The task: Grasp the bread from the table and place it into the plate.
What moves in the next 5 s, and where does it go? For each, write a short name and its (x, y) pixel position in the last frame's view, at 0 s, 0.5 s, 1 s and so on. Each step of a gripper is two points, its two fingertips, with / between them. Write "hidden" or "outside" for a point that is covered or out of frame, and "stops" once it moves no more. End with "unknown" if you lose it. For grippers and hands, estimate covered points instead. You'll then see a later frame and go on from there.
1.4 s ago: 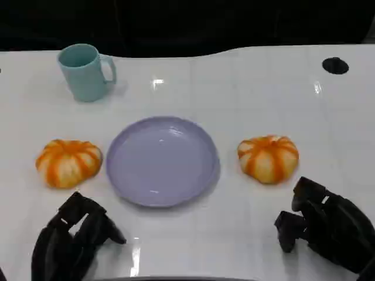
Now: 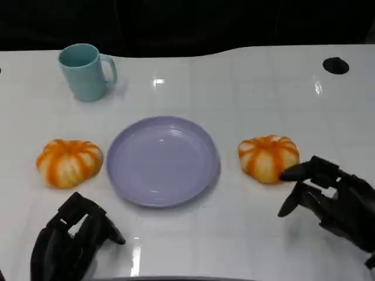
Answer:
orange striped bread roll: (268, 159) (268, 159) (268, 159) (268, 159) (268, 159) (268, 159) (268, 159) (267, 157) (266, 155) (266, 145) (212, 135)
right gripper: (279, 215)/(280, 177) (296, 199)/(282, 149) (296, 211)/(272, 153) (291, 212)/(261, 153) (288, 195)/(258, 141) (289, 191)/(257, 138) (278, 193)/(247, 143) (267, 190)/(242, 152) (257, 186)/(238, 161) (253, 174)/(241, 152) (202, 165)/(189, 141)

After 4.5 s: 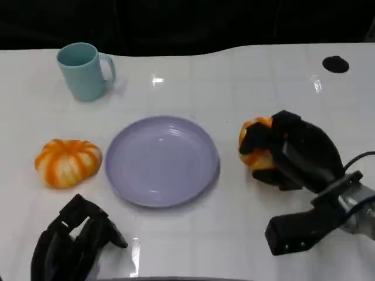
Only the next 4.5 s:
orange striped bread roll: (266, 145) (212, 135) (170, 139) (155, 156) (152, 176) stops
right gripper: (253, 174)/(241, 152) (202, 165)/(189, 141) (161, 168)/(147, 143) (149, 175)/(128, 143) (149, 179)/(120, 136) (159, 165)/(128, 115) (193, 167)/(169, 114) (215, 162)/(221, 128) (245, 197)/(255, 161) (274, 233)/(288, 193)

